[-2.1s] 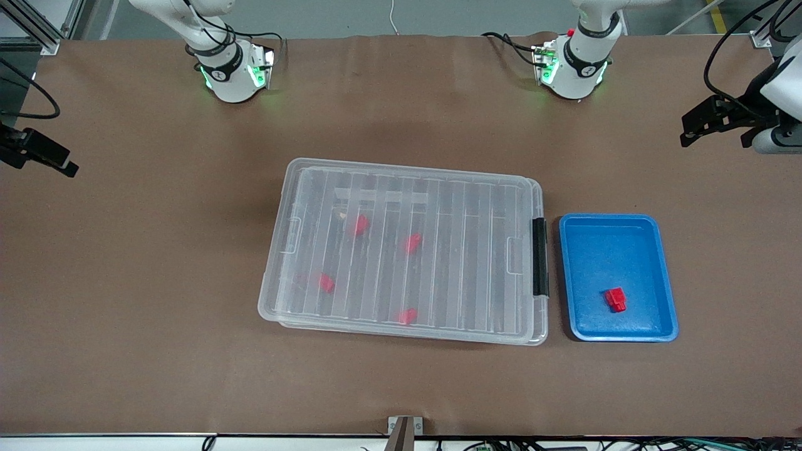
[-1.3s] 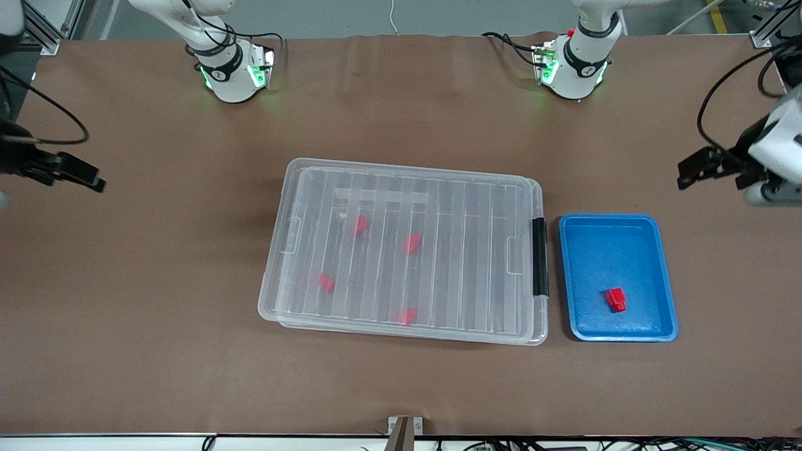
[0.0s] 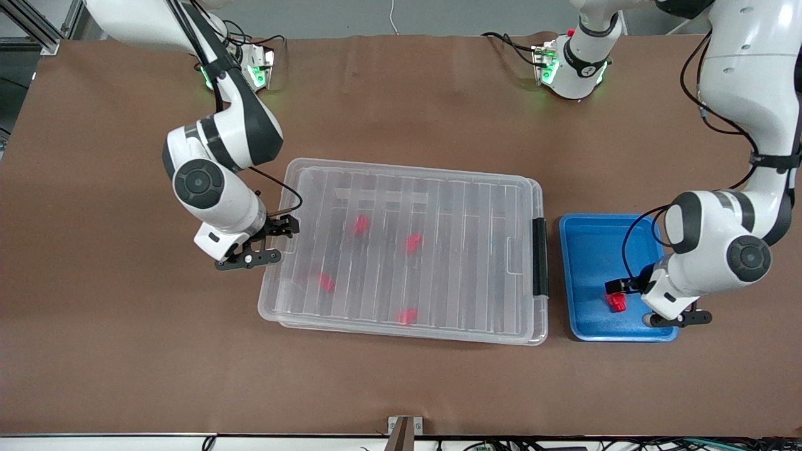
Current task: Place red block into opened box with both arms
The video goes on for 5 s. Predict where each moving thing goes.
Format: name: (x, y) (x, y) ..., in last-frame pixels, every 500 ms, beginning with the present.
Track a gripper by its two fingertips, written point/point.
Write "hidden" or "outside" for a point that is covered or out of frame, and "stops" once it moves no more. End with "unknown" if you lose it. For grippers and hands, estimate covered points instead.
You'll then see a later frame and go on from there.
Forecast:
red block: (615, 299) (615, 299) (620, 303) (603, 286) (585, 269) (542, 257) (501, 261) (481, 260) (479, 261) hidden (479, 261)
clear ribbed plastic lid: (403, 249) (401, 249) (376, 248) (349, 247) (322, 246) (309, 246) stops
robot's left gripper: (610, 291)/(644, 288) (599, 294)/(625, 291) (611, 299)/(623, 298) (627, 299)/(642, 298) (603, 260)/(620, 260) (532, 246)/(547, 246) (484, 254)/(498, 254) (468, 252)/(480, 252) (470, 254)/(484, 256) (465, 263)/(500, 264) (505, 248)/(551, 248)
robot's right gripper: (250, 239)/(289, 234) (248, 240)/(285, 233) (221, 240)/(260, 236) (184, 239)/(223, 235) (151, 241)/(191, 235) (135, 242)/(177, 237) (53, 210)/(107, 210) (22, 150)/(77, 155) outside/(50, 147) (13, 150)/(61, 160) (58, 179)/(91, 181)

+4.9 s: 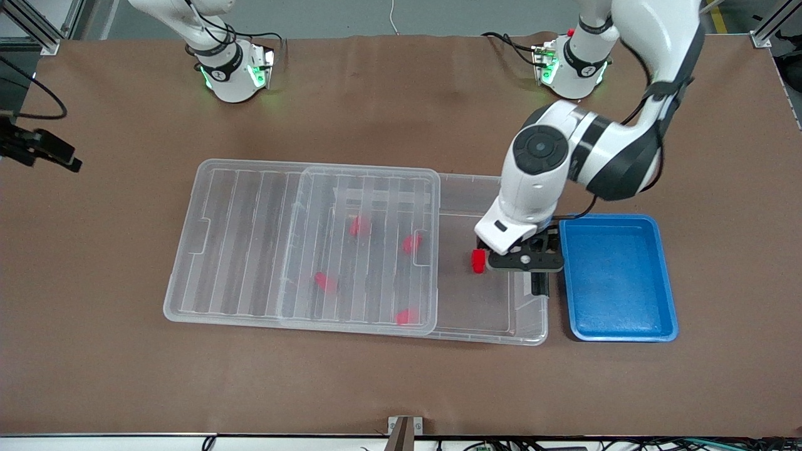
clear ribbed plastic lid: (309, 246) (309, 246) (309, 246) (320, 246) (351, 248) (382, 250) (392, 251) stops
robot's left gripper: (492, 252)/(535, 253) (574, 238)/(626, 233) (633, 219)/(687, 215) (700, 170)/(761, 168) (695, 153)/(754, 153) (691, 152)/(750, 152) (690, 151)/(748, 151) (689, 151)/(747, 151) (689, 151)/(747, 151) (689, 150)/(747, 149) (682, 147)/(739, 148)
robot's right gripper: (36, 163)/(79, 168) (123, 235)/(128, 235) (163, 239)/(164, 239) (191, 235)/(191, 235) (222, 236)/(223, 236) (257, 242)/(257, 242) (266, 244)/(266, 244) (197, 242)/(223, 242) (84, 186)/(130, 195) (3, 127)/(56, 140) (6, 142)/(60, 149)

